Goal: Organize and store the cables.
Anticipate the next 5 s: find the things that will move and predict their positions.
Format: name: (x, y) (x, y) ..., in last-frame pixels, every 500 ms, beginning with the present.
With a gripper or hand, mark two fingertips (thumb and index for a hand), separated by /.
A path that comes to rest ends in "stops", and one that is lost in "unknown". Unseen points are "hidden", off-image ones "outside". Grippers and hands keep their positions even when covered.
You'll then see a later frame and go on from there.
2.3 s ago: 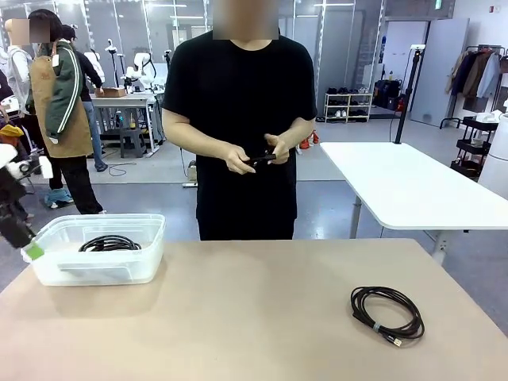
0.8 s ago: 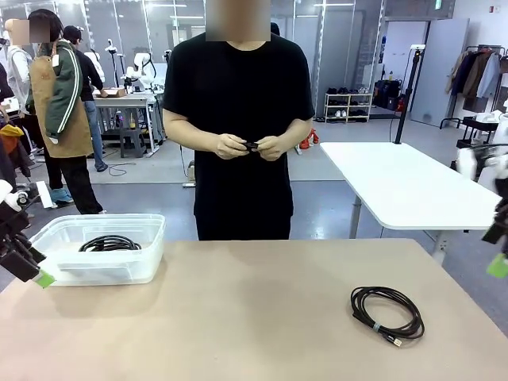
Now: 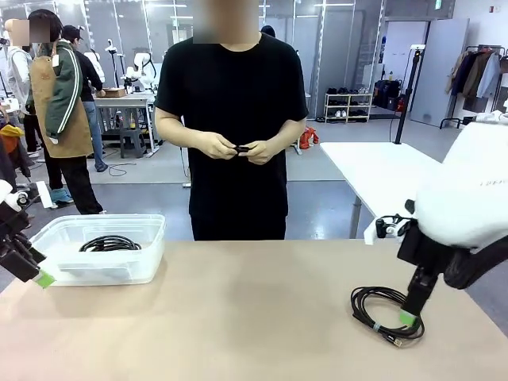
coiled black cable with silver USB plug: (387, 315) (387, 315) (387, 315) (387, 315) (387, 315) (387, 315) (384, 314) (335, 312) (287, 310) (247, 309) (245, 312)
coiled black extension cable with grey strap: (242, 149) (248, 155) (246, 151) (243, 151) (246, 153) (247, 153) (244, 154) (245, 155) (246, 156) (248, 156) (251, 156)
hand on the left: (235, 146)/(237, 152) (237, 149)/(240, 156) (241, 148)/(244, 154) (241, 149)/(244, 157) (244, 150)/(247, 159) (243, 152)/(247, 159) (242, 153)/(246, 162) (243, 154)/(245, 163) (244, 155)/(243, 164) (246, 156)/(243, 164) (247, 156)/(249, 162)
hand on the right: (244, 146)/(240, 154) (266, 158)/(258, 165) (247, 143)/(241, 148) (242, 147)/(239, 155) (243, 152)/(247, 162) (244, 151)/(247, 160) (248, 152)/(247, 159) (249, 153)/(249, 159) (249, 154)/(251, 159) (250, 154)/(253, 160) (252, 154)/(256, 160)
robot's right gripper: (416, 294)/(403, 320) (388, 302)/(372, 325) (388, 300)/(372, 324) (388, 310)/(370, 331) (382, 323)/(369, 337) (377, 327)/(370, 336) (375, 328)/(372, 332) (349, 300)/(345, 304) (277, 299)/(273, 303) (234, 322)/(230, 326) (238, 310)/(217, 332)

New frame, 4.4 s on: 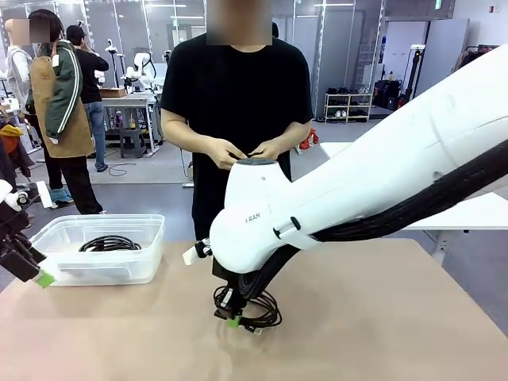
coiled black extension cable with grey strap: (247, 156) (250, 156) (254, 156) (256, 156) (258, 155) (259, 157) (261, 160) (259, 160) (261, 164) (265, 165) (269, 166)
hand on the left: (245, 156)/(242, 164) (247, 156)/(248, 163) (248, 155)/(254, 161) (250, 157)/(257, 162) (253, 155)/(258, 160) (256, 156)/(258, 163) (259, 160)/(258, 166) (257, 160)/(258, 166) (258, 164)/(258, 170) (262, 165)/(260, 171) (267, 167)/(263, 173)
hand on the right: (250, 154)/(252, 160) (252, 154)/(255, 160) (253, 155)/(258, 160) (256, 155)/(257, 160) (258, 153)/(258, 159) (260, 156)/(259, 162) (261, 157)/(260, 164) (261, 158)/(258, 164) (261, 164)/(259, 171) (265, 164)/(263, 171) (270, 164)/(268, 171)
robot's left gripper: (48, 283)/(41, 261) (48, 283)/(41, 261) (48, 295)/(45, 272) outside outside outside outside/(18, 295) (91, 315)/(108, 279) (161, 324)/(176, 287) (211, 337)/(225, 302) (218, 340)/(232, 306)
robot's right gripper: (237, 319)/(233, 323) (236, 315)/(219, 333) (246, 299)/(224, 320) (316, 274)/(299, 290) (305, 279)/(288, 296) (351, 288)/(344, 308) (377, 278)/(381, 303) (403, 268)/(410, 294) (432, 260)/(441, 288) (458, 268)/(470, 298) (474, 289)/(487, 321)

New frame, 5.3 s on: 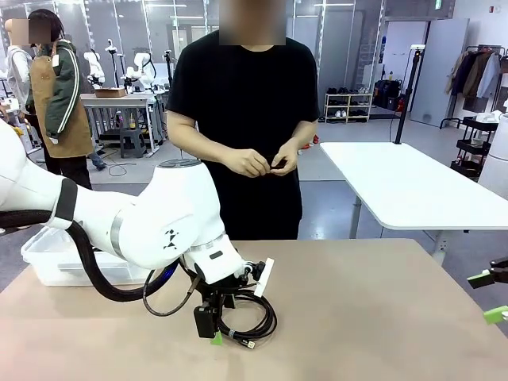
coiled black cable with silver USB plug: (243, 317) (243, 317) (243, 317) (243, 317) (242, 315) (240, 307) (226, 283) (209, 277) (202, 273) (172, 261) (125, 241)
coiled black extension cable with grey strap: (271, 166) (287, 165) (311, 167) (328, 187) (348, 224) (368, 273) (375, 293) stops
hand on the left: (269, 167)/(264, 174) (289, 166)/(285, 173) (312, 168)/(309, 175) (318, 186)/(316, 196) (295, 204)/(292, 219) (245, 205)/(239, 217) (221, 214)/(214, 225) (227, 232)/(220, 242) (226, 235)/(219, 245) (221, 228)/(215, 237) (215, 218)/(210, 225)
hand on the right: (272, 164)/(271, 171) (291, 160)/(291, 170) (313, 162)/(314, 171) (326, 180)/(333, 184) (345, 215)/(356, 218) (342, 243)/(355, 250) (319, 228)/(317, 233) (303, 203)/(303, 212) (303, 201)/(304, 209) (301, 207)/(302, 215) (296, 215)/(297, 223)
robot's left gripper: (220, 341)/(233, 306) (220, 341)/(233, 307) (224, 345)/(237, 313) (232, 346)/(240, 327) (232, 342)/(235, 335) (234, 338)/(236, 333) (217, 305)/(220, 299) (192, 299)/(196, 293) (192, 299)/(195, 293) (145, 267)/(149, 262) (69, 236)/(73, 231)

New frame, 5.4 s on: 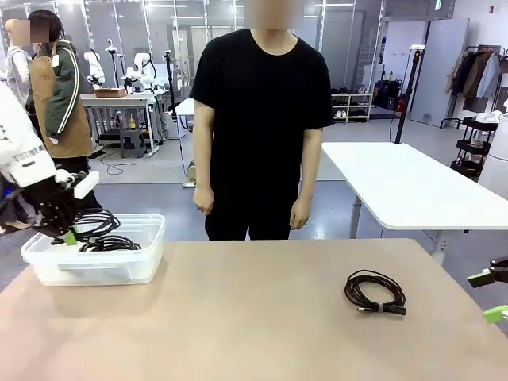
coiled black cable with silver USB plug: (88, 225) (96, 234) (106, 246) stops
hand on the left: (210, 210)/(206, 215) (188, 218)/(184, 224) (186, 228)/(182, 233) (197, 231)/(194, 237) stops
hand on the right: (291, 221)/(292, 229) (270, 222)/(272, 229) (265, 229)/(268, 234) (276, 233)/(279, 239) stops
robot's left gripper: (72, 243)/(75, 238) (84, 247)/(87, 244) (80, 250)/(90, 236) (77, 248)/(88, 230) (73, 246)/(84, 225) (75, 246)/(86, 226) (75, 246)/(86, 226) (75, 246)/(86, 226) (77, 244)/(88, 224) (77, 244)/(83, 226) (75, 262)/(74, 240)
robot's right gripper: (471, 285)/(485, 316) (471, 285)/(485, 316) (471, 285)/(485, 316) (471, 285)/(485, 316) (471, 285)/(485, 316) (471, 285)/(485, 316) (471, 285)/(485, 316) (471, 285)/(485, 316) (471, 281)/(485, 312) (449, 254)/(456, 277) (409, 252)/(400, 267)

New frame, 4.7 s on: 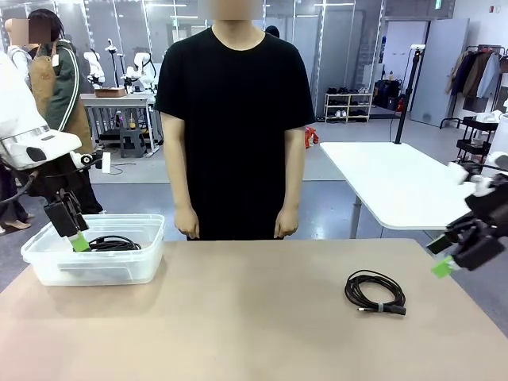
coiled black extension cable with grey strap: (375, 293) (375, 293) (375, 293) (375, 293) (375, 293) (375, 293) (374, 291) (366, 280) (359, 270) (310, 263) (244, 285)
robot's left gripper: (81, 249)/(84, 230) (63, 270)/(61, 244) (56, 277)/(56, 249) stops
robot's right gripper: (431, 252)/(433, 271) (404, 260)/(391, 274) (404, 263)/(391, 277) (396, 271)/(388, 290) (375, 284)/(382, 308) (376, 291)/(384, 316) (382, 311)/(382, 312) (382, 309)/(383, 312) (375, 293)/(376, 297) (313, 277)/(313, 281) (247, 299)/(246, 303)

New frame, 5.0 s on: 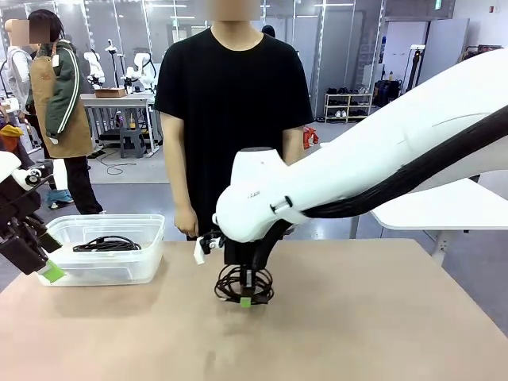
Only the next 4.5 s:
coiled black extension cable with grey strap: (244, 285) (239, 299) stops
robot's left gripper: (57, 277)/(57, 249) (57, 277)/(57, 249) (60, 276)/(60, 248) (84, 263)/(88, 233) (154, 266)/(158, 236) (197, 280)/(202, 250) (208, 296)/(215, 266) (208, 297)/(215, 267) (214, 296)/(220, 266) (225, 315)/(229, 284)
robot's right gripper: (247, 299)/(246, 303) (239, 313)/(238, 322) (241, 296)/(239, 318) (287, 277)/(284, 302) (365, 281)/(366, 310) (424, 258)/(428, 285) (473, 265)/(484, 298) stops

